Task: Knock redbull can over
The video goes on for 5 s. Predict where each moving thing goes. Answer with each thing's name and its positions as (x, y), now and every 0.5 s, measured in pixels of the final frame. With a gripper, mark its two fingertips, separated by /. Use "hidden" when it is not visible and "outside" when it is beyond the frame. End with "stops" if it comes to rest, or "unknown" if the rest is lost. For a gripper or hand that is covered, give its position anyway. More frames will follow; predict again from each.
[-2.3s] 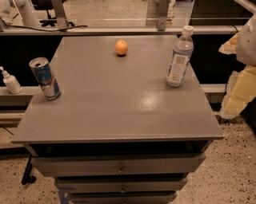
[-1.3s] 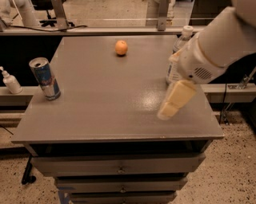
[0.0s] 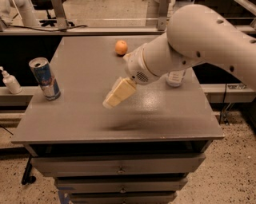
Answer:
blue and silver Red Bull can: (45, 78) (45, 78) (45, 78) (45, 78) (45, 78) (45, 78) (50, 75) (61, 68) (72, 60) (76, 54) (88, 54)
robot gripper with yellow fingers: (106, 105)/(124, 57) (91, 105)/(110, 58) (73, 102)/(93, 58) (53, 101)/(77, 58) (32, 99)/(61, 57) (35, 91)/(51, 67) (41, 83)/(52, 70) (53, 76)/(62, 63) (65, 69)/(73, 55) (71, 65)/(78, 51) (86, 65)/(90, 53)

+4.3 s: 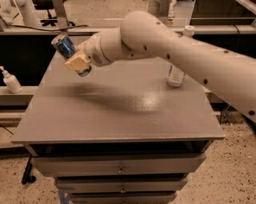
blue and silver Red Bull can: (72, 55) (84, 54) (94, 63) (101, 74) (103, 78) (104, 77) (103, 82) (102, 86) (102, 81) (102, 80) (101, 86)
robot gripper with yellow fingers: (66, 65)/(75, 50) (81, 65)/(86, 52) (93, 74)/(95, 62) (101, 84)/(102, 72) (105, 88)/(105, 76) (106, 87)/(106, 74) (107, 92)/(107, 68) (108, 97)/(108, 62) (108, 95)/(109, 58) (108, 91)/(112, 50) (106, 88)/(114, 39)

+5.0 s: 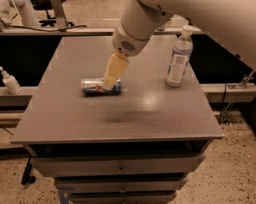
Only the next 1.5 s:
blue and silver Red Bull can: (101, 86) (102, 81) stops
robot gripper with yellow fingers: (106, 88)/(114, 39) (109, 92)/(126, 34) (108, 92)/(129, 31) (121, 93)/(137, 30)

